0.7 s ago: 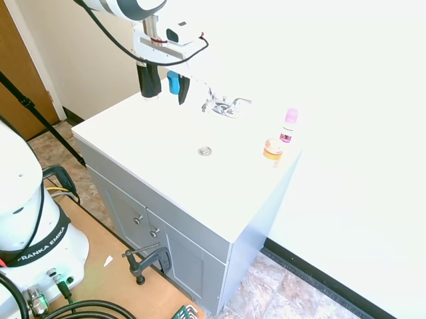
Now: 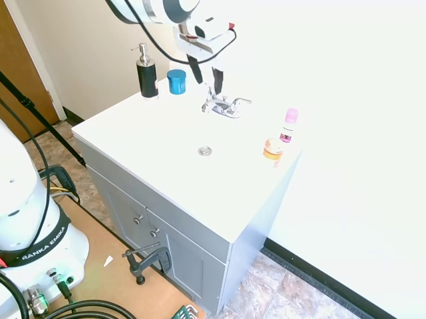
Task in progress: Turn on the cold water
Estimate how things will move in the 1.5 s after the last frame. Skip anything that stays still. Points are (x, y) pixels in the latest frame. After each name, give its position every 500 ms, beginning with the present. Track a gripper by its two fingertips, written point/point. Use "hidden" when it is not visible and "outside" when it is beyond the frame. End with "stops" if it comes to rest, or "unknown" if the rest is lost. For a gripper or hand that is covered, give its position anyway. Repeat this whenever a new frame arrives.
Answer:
gripper: (222, 85)/(207, 75) (260, 90)/(245, 82) (264, 96)/(250, 89) (260, 100)/(246, 93)

